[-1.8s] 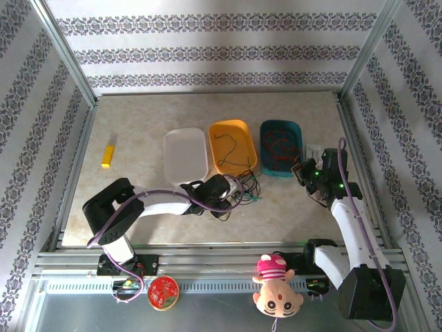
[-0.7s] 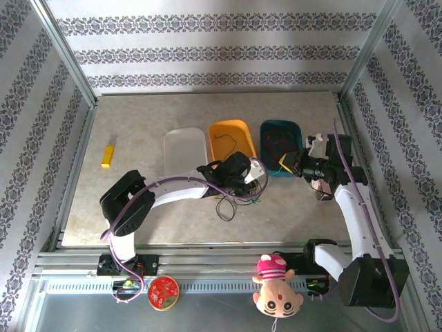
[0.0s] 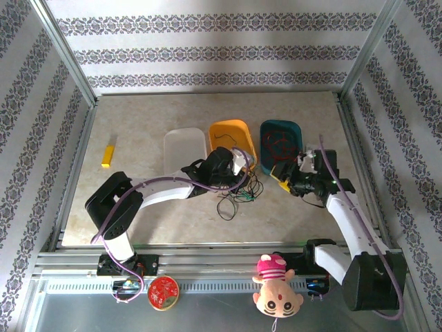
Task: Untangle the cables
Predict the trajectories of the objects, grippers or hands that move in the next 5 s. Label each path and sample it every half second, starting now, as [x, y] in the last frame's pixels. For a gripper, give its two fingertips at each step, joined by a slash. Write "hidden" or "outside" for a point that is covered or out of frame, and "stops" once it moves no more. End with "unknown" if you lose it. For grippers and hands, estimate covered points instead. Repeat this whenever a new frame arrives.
green cable: [243, 185] [243, 182] [242, 181] [242, 179] [240, 173] [238, 174] [235, 175] [234, 176] [233, 175] [232, 172] [231, 166]
green cable: [244, 196] [244, 197] [244, 198] [243, 200] [247, 202] [245, 205] [240, 205] [236, 203] stops
black cable: [242, 190] [241, 191] [241, 192] [240, 193] [244, 194] [240, 198] [237, 199] [236, 198] [237, 195] [238, 193] [238, 192]
black cable: [247, 185] [246, 188] [245, 189] [244, 191] [246, 193] [241, 198] [238, 199] [236, 197] [236, 195] [235, 193] [234, 192]
black cable: [246, 189] [244, 191] [243, 193] [242, 194] [244, 197] [241, 201] [238, 203] [237, 201] [236, 199] [236, 196] [235, 195]
robot's left gripper: [250, 178]/[250, 178] [248, 183]/[248, 183] [245, 183]/[245, 183] [242, 183]/[242, 183] [242, 176]/[242, 176] [237, 185]/[237, 185] [233, 186]/[233, 186] [225, 177]/[225, 177] [226, 179]/[226, 179] [228, 185]/[228, 185] [231, 188]/[231, 188]
robot's right gripper: [271, 173]/[278, 182] [251, 182]/[259, 189] [247, 185]/[254, 191] [242, 193]/[245, 194] [255, 198]/[255, 198] [253, 200]/[253, 200] [247, 198]/[247, 198] [241, 189]/[250, 190] [232, 189]/[239, 189] [231, 186]/[234, 186] [233, 186]/[233, 186]

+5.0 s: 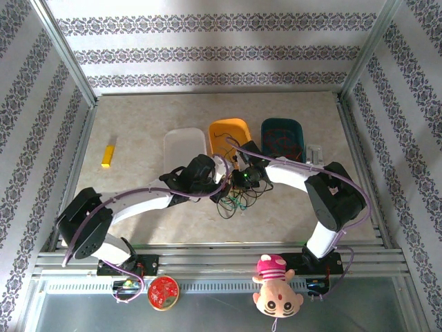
green cable: [231, 166] [223, 152] [227, 140] [235, 145] stops
green cable: [234, 201] [235, 201] [235, 201] [235, 201] [235, 201] [235, 201] [237, 198] [243, 190] [253, 180] stops
black cable: [229, 201] [228, 199] [228, 199] [228, 199] [228, 199] [228, 199] [228, 199] [230, 195] [232, 193] stops
robot's left gripper: [231, 188]/[231, 188] [224, 166]/[224, 166] [227, 146]/[227, 146] [216, 138]/[234, 145] [205, 172]/[224, 180] [214, 174]/[232, 182] [220, 178]/[234, 185] [226, 177]/[234, 182] [230, 168]/[241, 177] [240, 184]/[249, 193] [248, 186]/[250, 189]
robot's right gripper: [233, 186]/[233, 186] [235, 184]/[236, 184] [257, 158]/[259, 159] [262, 166]/[265, 167] [238, 199]/[242, 197] [236, 206]/[243, 203] [243, 208]/[243, 208] [246, 193]/[246, 193] [254, 183]/[254, 183] [253, 179]/[253, 179] [252, 176]/[252, 176]

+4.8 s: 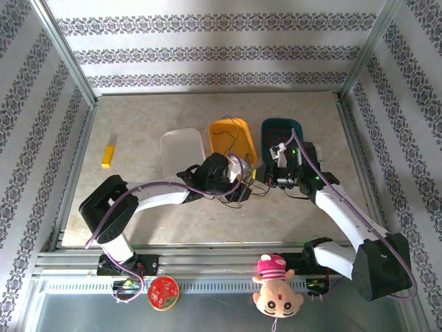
green cable: [253, 178] [258, 179] [262, 175] [265, 164] [245, 152] [238, 149] stops
black cable: [242, 187] [242, 186] [240, 186] [239, 187] [236, 187] [235, 187] [235, 187] [235, 187] [235, 187] [235, 187] [231, 182]
black cable: [240, 186] [239, 186] [238, 185] [236, 185] [232, 186] stops
robot's left gripper: [244, 185]/[251, 192] [246, 187]/[246, 187] [238, 184]/[238, 184] [228, 195]/[228, 195] [216, 194]/[216, 194] [214, 193]/[214, 193] [214, 193]/[214, 193] [216, 193]/[216, 193] [216, 193]/[216, 193] [216, 193]/[216, 193] [219, 190]/[219, 190]
robot's right gripper: [252, 176]/[252, 176] [255, 177]/[255, 177] [273, 185]/[273, 185] [274, 171]/[274, 171] [238, 140]/[247, 143] [229, 138]/[239, 141] [231, 148]/[236, 149] [235, 146]/[235, 146] [233, 153]/[233, 153] [229, 154]/[236, 155] [243, 149]/[253, 150]

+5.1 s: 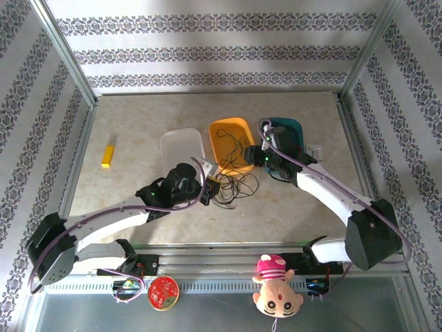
black cable: [229, 181] [228, 166] [227, 154] [225, 146] [222, 142] [224, 142] [223, 138] [183, 121] [172, 131] [176, 150] [183, 161]
black cable: [231, 186] [230, 187] [228, 189] [226, 189] [225, 188] [224, 189] [225, 189] [236, 190] [239, 194] stops
black cable: [233, 190] [230, 192] [228, 194] [227, 195] [227, 194] [226, 194] [228, 194] [238, 193] [241, 195] stops
robot's left gripper: [221, 184]/[221, 184] [227, 155]/[227, 155] [226, 149]/[226, 149] [230, 142]/[230, 142] [202, 122]/[202, 122] [224, 132]/[224, 132] [231, 137]/[231, 137] [181, 113]/[181, 113] [182, 110]/[182, 110] [186, 145]/[186, 145] [175, 160]/[192, 159]
robot's right gripper: [246, 153]/[256, 154] [256, 161]/[266, 162] [241, 171]/[250, 170] [229, 185]/[238, 182] [250, 186]/[261, 187] [234, 180]/[243, 178] [223, 179]/[234, 177] [247, 186]/[259, 186] [244, 178]/[255, 177] [246, 179]/[257, 178] [246, 180]/[258, 180]

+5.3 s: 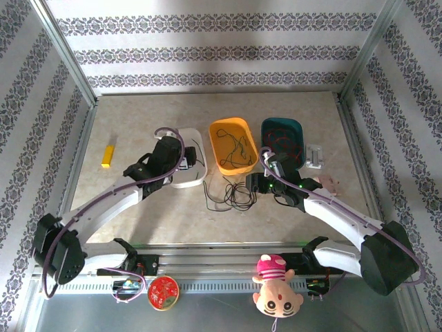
black cable: [220, 196] [219, 196] [219, 196] [212, 174] [198, 145] [192, 155] [186, 165] stops
black cable: [240, 196] [240, 196] [240, 196] [241, 196] [241, 196] [241, 196] [241, 196] [241, 196] [241, 196] [240, 195] [239, 178]
robot's left gripper: [170, 153]/[190, 151] [192, 183]/[210, 188] [202, 193]/[206, 194] [214, 161]/[214, 161] [197, 134]/[197, 134] [183, 139]/[183, 139] [169, 147]/[190, 148] [213, 168]/[229, 178] [218, 184]/[227, 190] [225, 187]/[225, 187] [229, 161]/[229, 161]
robot's right gripper: [248, 180]/[259, 180] [249, 178]/[261, 178] [249, 178]/[261, 178] [252, 177]/[264, 177] [252, 177]/[264, 177] [250, 178]/[262, 178] [248, 179]/[260, 179] [242, 190]/[253, 188] [244, 189]/[256, 188] [245, 189]/[256, 187] [247, 195]/[259, 195]

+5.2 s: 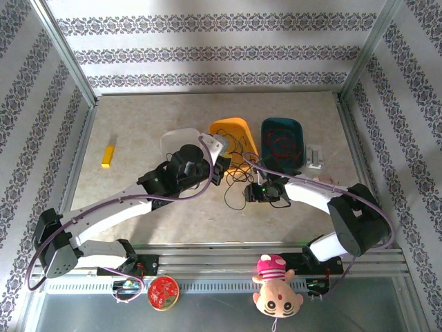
black cable: [238, 168] [239, 165] [234, 162] [228, 159] [210, 160] [187, 163] stops
black cable: [239, 194] [260, 199] [254, 196] [248, 193] [244, 192] [244, 192] [244, 192] [241, 192] [200, 147] [194, 152] [187, 157]
robot's left gripper: [231, 157]/[231, 157] [230, 155]/[230, 155] [232, 161]/[232, 161] [232, 161]/[232, 161] [194, 139]/[194, 139] [167, 145]/[189, 146] [174, 154]/[196, 156] [168, 152]/[191, 151] [145, 157]/[168, 151] [138, 161]/[163, 155] [110, 171]/[136, 164]
robot's right gripper: [249, 196]/[260, 196] [255, 189]/[266, 189] [256, 178]/[267, 177] [250, 182]/[261, 182] [253, 184]/[265, 185] [254, 187]/[266, 187] [248, 193]/[259, 193] [248, 189]/[249, 189] [211, 146]/[212, 146] [205, 152]/[216, 150] [276, 164]/[303, 163]

